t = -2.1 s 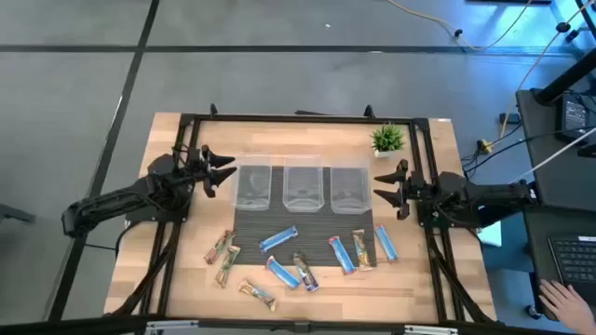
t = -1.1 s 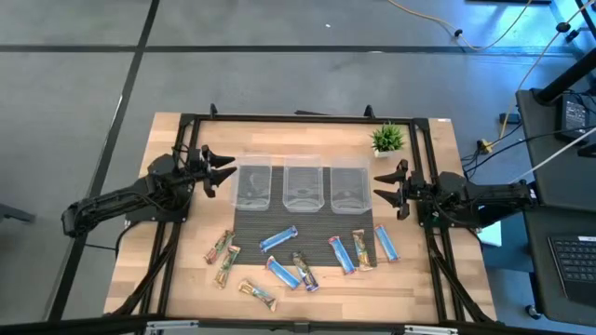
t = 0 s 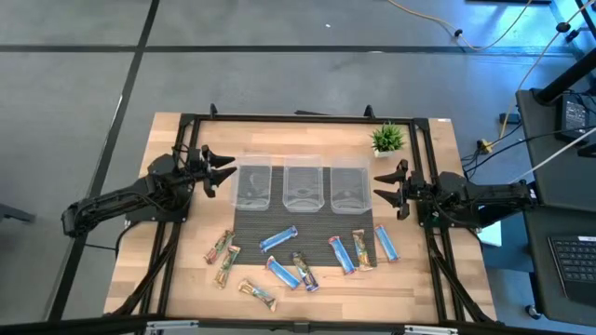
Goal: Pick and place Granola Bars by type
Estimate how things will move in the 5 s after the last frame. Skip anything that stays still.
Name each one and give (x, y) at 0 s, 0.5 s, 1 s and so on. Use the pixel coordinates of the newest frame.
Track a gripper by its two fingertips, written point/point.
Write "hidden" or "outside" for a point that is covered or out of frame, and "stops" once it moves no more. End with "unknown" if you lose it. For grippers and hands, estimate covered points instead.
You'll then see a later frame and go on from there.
blue granola bar: (386, 243) (386, 243) (386, 243) (386, 243) hidden (386, 243) (388, 244) (381, 251) (357, 222) (334, 192) (315, 180)
robot's right gripper: (374, 190)/(374, 178) (374, 190)/(374, 179) (374, 169)/(379, 158) (384, 213)/(392, 205) (385, 242)/(394, 233) (380, 245)/(390, 238) (385, 243)/(391, 239) (382, 252)/(384, 250) (350, 226)/(351, 223) (329, 181)/(330, 178) (306, 181)/(308, 178)

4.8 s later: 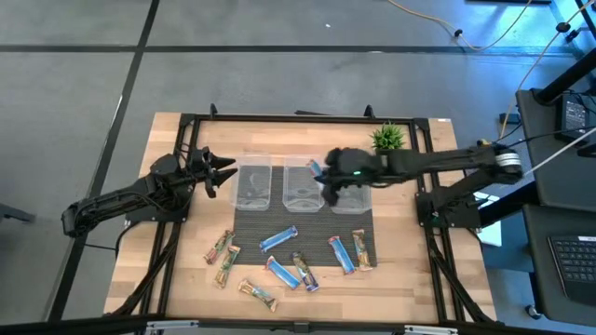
blue granola bar: (320, 176) (306, 187) (306, 190) hidden hidden (306, 190) stops
gold granola bar: (361, 249) (361, 249) (361, 249) (361, 249) (361, 249) (361, 249) (362, 249) (362, 249) (364, 251) (354, 238) hidden
robot's right gripper: (315, 180)/(317, 177) (300, 186)/(302, 183) (301, 191)/(303, 188) (304, 189)/(308, 182) (355, 220)/(361, 213) (358, 247)/(365, 242) (356, 250)/(368, 240) (358, 249)/(368, 241) (362, 248)/(366, 245) (357, 239)/(360, 236) (348, 181)/(351, 177)

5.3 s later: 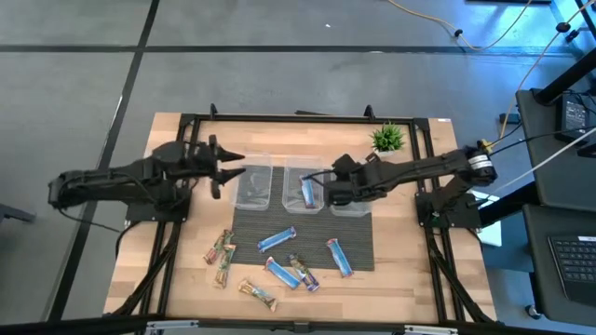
blue granola bar: (277, 239) (277, 239) (277, 239) hidden hidden hidden hidden (277, 199) hidden hidden hidden
robot's left gripper: (247, 159)/(248, 170) (262, 174)/(264, 185) (275, 199)/(275, 211) (279, 222)/(281, 233) (278, 232)/(282, 242) (275, 235)/(279, 245) (276, 238)/(278, 241) (282, 224)/(283, 227) (257, 183)/(259, 185) (248, 180)/(250, 182) (247, 177)/(249, 179)
robot's right gripper: (345, 174)/(349, 171) (341, 185)/(344, 182) (343, 189)/(348, 185) (349, 187)/(353, 181) (361, 187)/(364, 181) (365, 194)/(368, 187) (365, 194)/(368, 188) (364, 205)/(365, 199) (354, 219)/(355, 213) (341, 237)/(343, 232) (338, 250)/(341, 246)

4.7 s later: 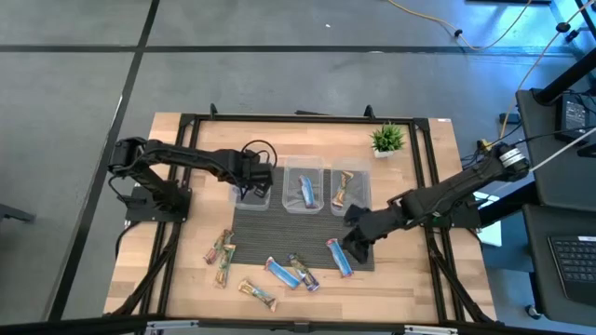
robot's left gripper: (247, 177)/(249, 179) (249, 176)/(252, 178) (256, 174)/(261, 178) (255, 171)/(262, 178) (255, 171)/(263, 178) (256, 171)/(263, 179) (257, 175)/(262, 184) (261, 192)/(266, 202) (267, 215)/(270, 225) (283, 235)/(284, 245) (264, 246)/(267, 253)
robot's right gripper: (341, 247)/(344, 241) (337, 251)/(341, 246) (338, 252)/(345, 247) (331, 260)/(344, 250) (333, 260)/(344, 251) (336, 259)/(342, 254) (339, 258)/(342, 256) (322, 215)/(325, 212) (311, 180)/(314, 178) (304, 186)/(306, 183) (303, 192)/(305, 190)

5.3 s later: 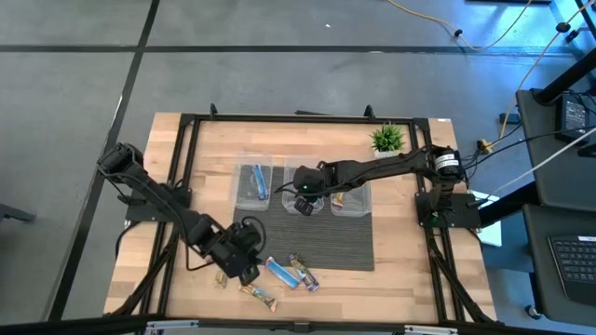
green granola bar: hidden hidden (219, 247) hidden hidden hidden hidden hidden hidden hidden (302, 184)
robot's left gripper: (259, 254)/(262, 262) (259, 254)/(263, 262) (224, 239)/(235, 249) (216, 239)/(227, 248) (210, 242)/(221, 250) (211, 240)/(221, 250) (213, 243)/(218, 248) (229, 238)/(231, 242) (281, 192)/(282, 196) (300, 168)/(301, 173) (305, 182)/(306, 186)
robot's right gripper: (303, 192)/(305, 190) (301, 193)/(304, 188) (300, 195)/(305, 186) (300, 195)/(305, 186) (300, 195)/(305, 186) (300, 194)/(305, 186) (302, 191)/(307, 183) (318, 211)/(321, 201) (323, 227)/(326, 217) (326, 240)/(332, 231) (323, 244)/(329, 236)

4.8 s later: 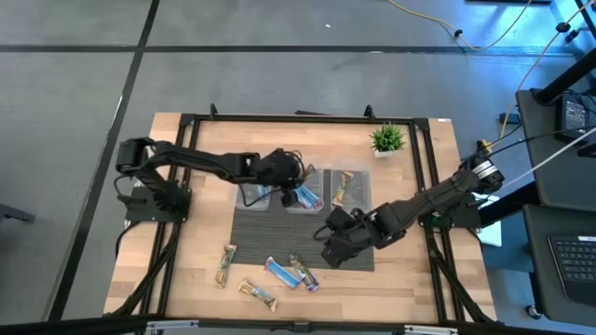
green granola bar: (300, 179) (305, 189) (306, 192) stops
green granola bar: (224, 266) (224, 266) (224, 266) (224, 266) (224, 266) hidden hidden hidden (224, 266) (224, 266) (256, 243)
robot's left gripper: (302, 177)/(304, 181) (305, 186)/(306, 189) (305, 187)/(306, 191) (305, 189)/(306, 194) (298, 182)/(300, 192) (257, 224)/(262, 232) (231, 260)/(240, 265) (222, 262)/(232, 266) (223, 263)/(232, 268) (225, 265)/(229, 267) (264, 234)/(266, 237)
robot's right gripper: (326, 244)/(332, 236) (322, 244)/(328, 236) (322, 248)/(328, 240) (320, 251)/(327, 242) (328, 249)/(333, 239) (328, 250)/(330, 238) (327, 251)/(328, 239) (324, 254)/(325, 242) (324, 254)/(325, 242) (327, 253)/(328, 241) (308, 255)/(308, 242)

